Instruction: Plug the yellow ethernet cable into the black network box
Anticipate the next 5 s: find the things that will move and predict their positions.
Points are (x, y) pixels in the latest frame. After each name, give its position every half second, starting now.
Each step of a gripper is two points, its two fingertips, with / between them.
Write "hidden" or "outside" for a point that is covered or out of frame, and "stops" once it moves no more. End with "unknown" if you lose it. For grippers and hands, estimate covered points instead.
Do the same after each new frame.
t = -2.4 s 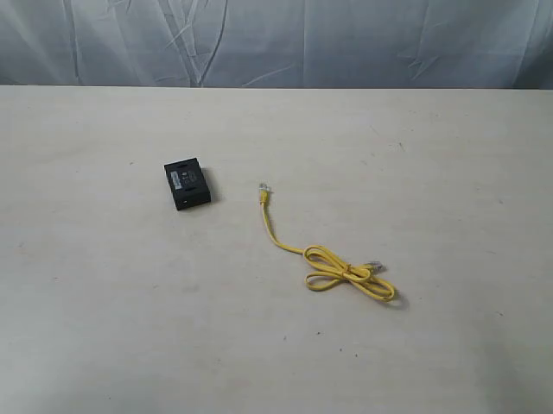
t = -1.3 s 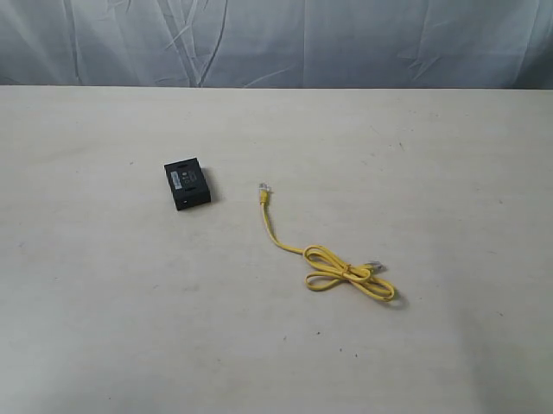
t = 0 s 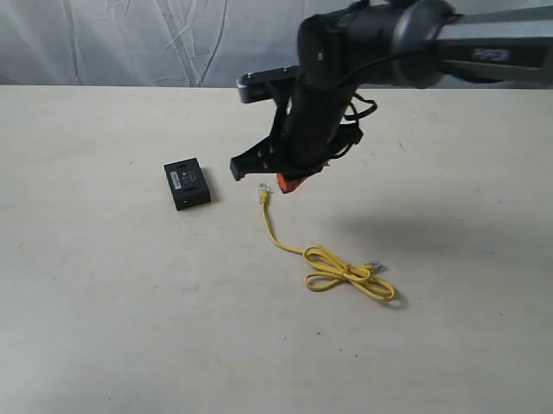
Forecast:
black network box: (188, 184) (188, 184) (188, 184) (188, 184) (188, 184) (188, 184) (188, 184) (179, 199) (169, 217) stops
yellow ethernet cable: (334, 260) (339, 258) (344, 256) (348, 243) (332, 212) (323, 184) (357, 199) (376, 205) (384, 205) (363, 222) (315, 232)
robot's left gripper: outside outside outside outside outside outside (50, 130)/(51, 130) (212, 164)/(212, 164) (207, 183)/(208, 183) (159, 180)/(159, 180) (173, 203)/(173, 204)
robot's right gripper: (282, 191)/(282, 191) (254, 207)/(275, 201) (260, 221)/(265, 219) (271, 199)/(273, 198) (267, 188)/(268, 187) (233, 149)/(234, 148) (261, 185)/(262, 185) (292, 191)/(293, 190) (299, 200)/(300, 200) (276, 209)/(277, 208) (229, 254)/(230, 252)

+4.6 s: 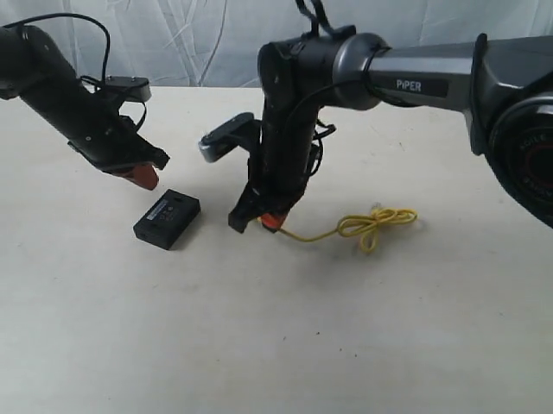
yellow ethernet cable: (357, 226) (304, 234) (302, 230) (308, 227) (308, 228) (303, 226) stops
robot's left gripper: (164, 188)/(164, 188) (173, 208)/(173, 209) (174, 211)/(174, 211) stops
robot's right gripper: (268, 228)/(269, 227) (219, 258)/(220, 256) (216, 250)/(217, 248) (224, 253)/(225, 251) (223, 254)/(223, 252) (218, 249)/(218, 248) (222, 254)/(222, 253) (215, 257)/(215, 256) (218, 252)/(218, 251) stops

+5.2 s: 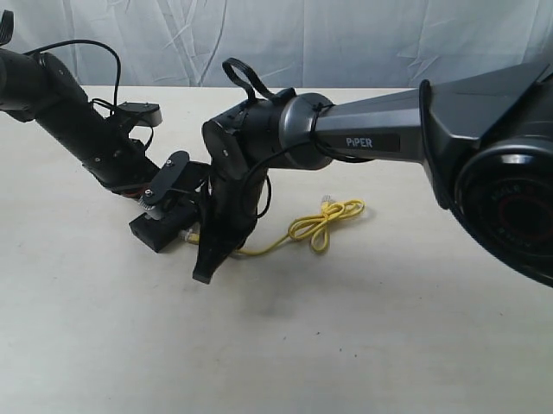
black network box: (162, 221) (162, 221) (162, 220) (167, 219) (168, 218) (173, 216) stops
robot's left gripper: (173, 213)/(173, 213) (173, 213)/(173, 213) (173, 213)/(173, 213) (173, 213)/(174, 213) (175, 212)/(176, 212) (176, 212)/(176, 212) (176, 211)/(176, 211) (116, 162)/(117, 162) outside outside outside
robot's right gripper: (217, 256)/(218, 255) (214, 255)/(214, 253) (221, 243)/(222, 242) (221, 241)/(222, 240) (219, 246)/(220, 245) (221, 246)/(222, 245) (217, 243)/(218, 242) (219, 215)/(239, 203) (472, 164)/(473, 164) (545, 188)/(546, 188) outside

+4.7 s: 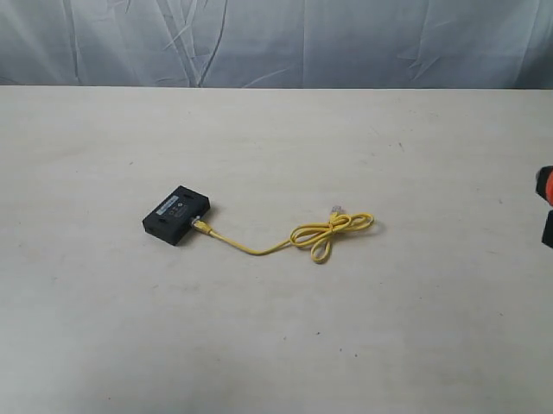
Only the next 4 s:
robot's right gripper: (551, 185)/(551, 185) outside outside outside stops

